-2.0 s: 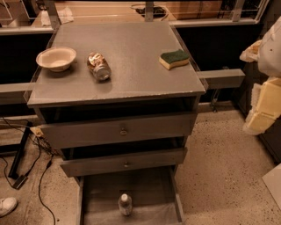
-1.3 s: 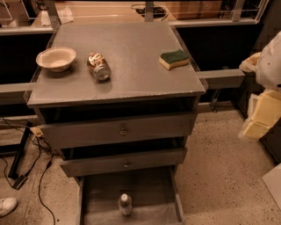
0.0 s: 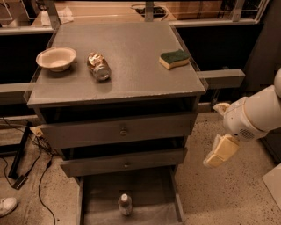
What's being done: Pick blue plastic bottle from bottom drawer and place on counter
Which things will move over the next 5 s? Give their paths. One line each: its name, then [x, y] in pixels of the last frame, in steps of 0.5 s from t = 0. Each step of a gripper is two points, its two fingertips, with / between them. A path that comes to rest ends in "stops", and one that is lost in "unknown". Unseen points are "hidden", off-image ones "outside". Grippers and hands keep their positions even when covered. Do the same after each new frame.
robot gripper: [214, 108]/[205, 164] [216, 128]/[207, 183] [216, 142]/[207, 196] [212, 151]/[204, 202] [204, 157]/[198, 206] [196, 161]/[191, 207] [189, 164]/[185, 209] [183, 173]/[179, 215] [179, 178]/[175, 219] [175, 181]/[171, 220] [169, 179]/[166, 219]

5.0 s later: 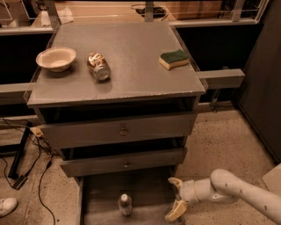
robot gripper: [169, 179]/[166, 219] [165, 179]/[163, 218] [163, 181]/[161, 218] [160, 182]/[156, 217] [156, 182]/[151, 216] [149, 179]/[144, 213] [146, 178]/[142, 212] [140, 179]/[137, 212] [137, 180]/[134, 214] [134, 184]/[130, 218] [132, 184]/[127, 218]

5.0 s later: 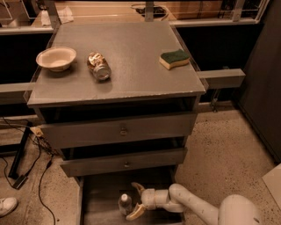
clear plastic bottle with white cap: [125, 205] [125, 205] [125, 205] [125, 201] [126, 200] [126, 200] [126, 200] [126, 195] [126, 191] [128, 187] [130, 187]
robot gripper: [132, 184]/[127, 218] [131, 184]/[125, 218] [132, 184]/[125, 218] [128, 190]/[123, 210] [127, 192]/[123, 207] [127, 192]/[123, 207] [128, 192]/[123, 207] [128, 187]/[123, 204] [129, 183]/[124, 199] [130, 179]/[125, 196] [131, 178]/[126, 196]

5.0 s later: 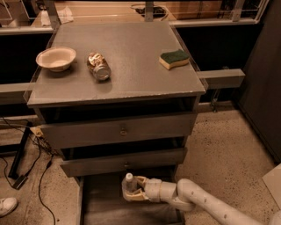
clear plastic bottle with white cap: [130, 187] [134, 184] [138, 182] [143, 173] [144, 168] [145, 164] [148, 158] [150, 154] [154, 147] [157, 140] [156, 139]
robot gripper: [131, 178]/[126, 196] [135, 175]/[130, 194] [140, 173]/[134, 192] [145, 163]/[138, 184] [146, 158]/[139, 179] [147, 154]/[141, 175] [150, 148]/[144, 170] [152, 144]/[146, 166] [156, 136]/[149, 158] [159, 129]/[152, 152] [158, 128]/[151, 152]

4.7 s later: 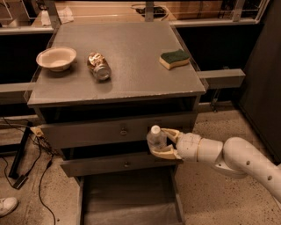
clear plastic bottle with white cap: [157, 140] [155, 139] [156, 135] [158, 130] [159, 125] [161, 119] [166, 106] [167, 104] [169, 97] [174, 85] [185, 70]
robot gripper: [159, 129]/[152, 152] [158, 128]/[151, 152] [159, 124]/[152, 148] [160, 119]/[154, 144] [162, 114]/[155, 140] [164, 107]/[157, 133] [168, 94]/[162, 122] [169, 92]/[162, 120] [171, 85]/[163, 113] [177, 71]/[168, 102] [188, 55]/[180, 88]

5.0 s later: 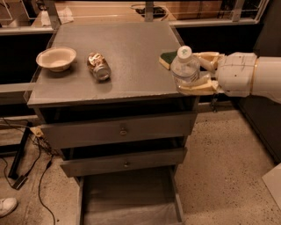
clear plastic bottle with white cap: [185, 70] [182, 66] [177, 56] [172, 46] [170, 43] [165, 36] [161, 38] [159, 44] [158, 51] [157, 53] [156, 55]
robot gripper: [188, 55]/[180, 88] [185, 52]/[176, 84] [181, 42]/[171, 74] [177, 32]/[168, 63] [175, 29]/[166, 60] [171, 23]/[162, 51] [168, 25]/[159, 53] [166, 31]/[158, 58] [164, 38]/[157, 64] [163, 40]/[157, 65] [162, 42]/[156, 67]

